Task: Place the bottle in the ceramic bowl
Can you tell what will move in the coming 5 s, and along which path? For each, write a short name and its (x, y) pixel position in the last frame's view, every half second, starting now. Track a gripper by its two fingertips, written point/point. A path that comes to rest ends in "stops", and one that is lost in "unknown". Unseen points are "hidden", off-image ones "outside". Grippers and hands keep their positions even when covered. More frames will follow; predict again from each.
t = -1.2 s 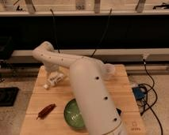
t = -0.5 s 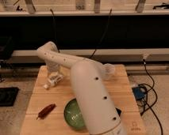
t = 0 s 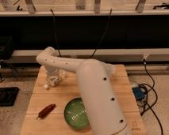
small white bottle: (55, 80) (55, 80) (55, 80) (56, 80) (58, 78) (59, 77) (61, 79) (63, 83) (67, 88) (71, 94) (73, 101)
robot's right gripper: (64, 81)/(48, 82) (63, 81)/(47, 82) (63, 80)/(47, 81) (63, 81)/(49, 82) (58, 82)/(54, 82) (58, 82)/(57, 82) (60, 84)/(59, 84) (62, 87)/(61, 87) (65, 90)/(64, 91) (68, 96)/(67, 96) (72, 102)/(71, 102)

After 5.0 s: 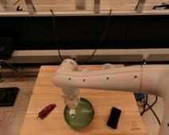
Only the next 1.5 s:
small white bottle: (73, 101) (72, 112) (77, 110) (82, 107)
robot's right gripper: (72, 102)/(71, 102) (78, 113)/(63, 114) (82, 111)/(60, 113) (84, 105)/(64, 107)

